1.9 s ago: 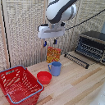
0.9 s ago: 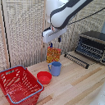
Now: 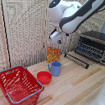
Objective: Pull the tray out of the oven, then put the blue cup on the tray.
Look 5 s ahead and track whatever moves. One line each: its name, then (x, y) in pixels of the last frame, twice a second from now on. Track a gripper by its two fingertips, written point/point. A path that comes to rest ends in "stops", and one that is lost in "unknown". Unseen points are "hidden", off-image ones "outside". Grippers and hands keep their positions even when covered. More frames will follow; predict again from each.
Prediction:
gripper: (67, 36)/(61, 43) (74, 34)/(67, 41) (80, 35)/(74, 42) (87, 36)/(81, 44) (89, 38)/(84, 45) (90, 41)/(84, 47) (92, 43)/(86, 50) (93, 46)/(88, 52) (94, 46)/(90, 51) (94, 46)/(92, 48) (93, 46)/(91, 48)

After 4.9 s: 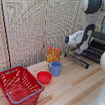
dark grey oven tray: (95, 47) (94, 47) (94, 47) (92, 48) (89, 49) (88, 49) stops
red and yellow food box: (53, 55) (53, 55) (53, 55) (53, 55) (53, 55) (52, 56) (47, 59) (42, 63) stops
gripper: (94, 46)/(92, 48) (92, 47)/(90, 49) (90, 47)/(89, 49) (88, 48)/(86, 50) (83, 49)/(81, 51) (82, 47)/(78, 51) (81, 39)/(75, 46) (78, 36)/(73, 43) (75, 38)/(69, 45) (75, 38)/(67, 44) (76, 40)/(68, 44)

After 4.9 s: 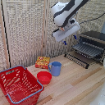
blue cup: (55, 69) (55, 69) (55, 69) (55, 69) (55, 69) (55, 69) (55, 69) (55, 69) (53, 69) (52, 66) (51, 57)
gripper: (76, 39)/(68, 44) (75, 44)/(66, 48) (70, 47)/(61, 50) (67, 53)/(57, 55) (68, 57)/(58, 59) (67, 60)/(58, 61) (68, 65)/(58, 67) (68, 66)/(59, 68) (61, 65)/(56, 66) (58, 65)/(57, 65) (57, 54)/(57, 54)

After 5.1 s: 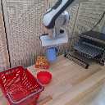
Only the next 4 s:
blue cup: (51, 55) (51, 42) (57, 31) (67, 26) (75, 27) (81, 31) (83, 35) (84, 38) (81, 41)
gripper: (57, 52)/(56, 52) (56, 39)/(55, 39) (62, 29)/(62, 29) (73, 23)/(73, 23) (82, 25)/(82, 25) (89, 29)/(89, 29) (90, 34)/(90, 34) (92, 36)/(92, 36) (88, 40)/(87, 40)

